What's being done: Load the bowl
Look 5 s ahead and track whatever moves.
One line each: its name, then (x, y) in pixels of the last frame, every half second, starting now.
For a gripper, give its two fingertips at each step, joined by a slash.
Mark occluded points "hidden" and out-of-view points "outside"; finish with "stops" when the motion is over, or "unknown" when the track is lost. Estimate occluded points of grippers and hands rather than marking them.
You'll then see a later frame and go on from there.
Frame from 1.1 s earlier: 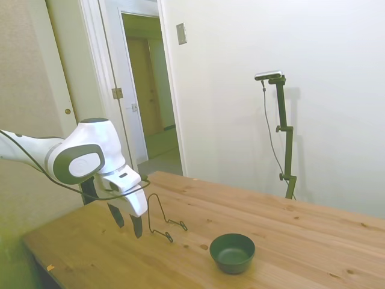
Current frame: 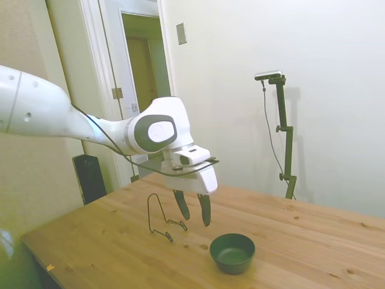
dark green bowl: (232, 253) (232, 253) (232, 253) (232, 253) (232, 253) (232, 253) (232, 253) (232, 253) (232, 252) (209, 236) (167, 203)
gripper: (206, 222)/(188, 217) (229, 220)/(208, 216) (234, 233)/(214, 228) (227, 236)/(208, 230) (227, 230)/(208, 225) (228, 240)/(210, 234) (231, 243)/(214, 237) (228, 243)/(215, 239) (220, 241)/(213, 238) (200, 227)/(200, 227) (148, 191)/(148, 191)

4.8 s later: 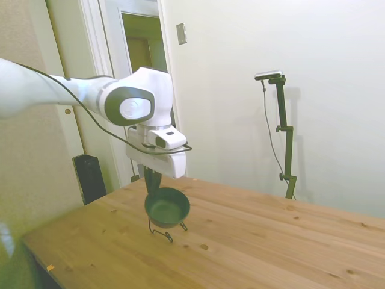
dark green bowl: (167, 208) (165, 196) (168, 196) (162, 196) (158, 207) (160, 208) (165, 204) (161, 208) (165, 213) stops
gripper: (162, 199)/(162, 199) (154, 184)/(154, 184) (160, 178)/(160, 178) (156, 179)/(156, 179) (154, 189)/(154, 189) (155, 194)/(155, 194) (158, 189)/(158, 189) (155, 195)/(155, 195) (159, 200)/(159, 200) (161, 201)/(161, 201) (162, 204)/(160, 200)

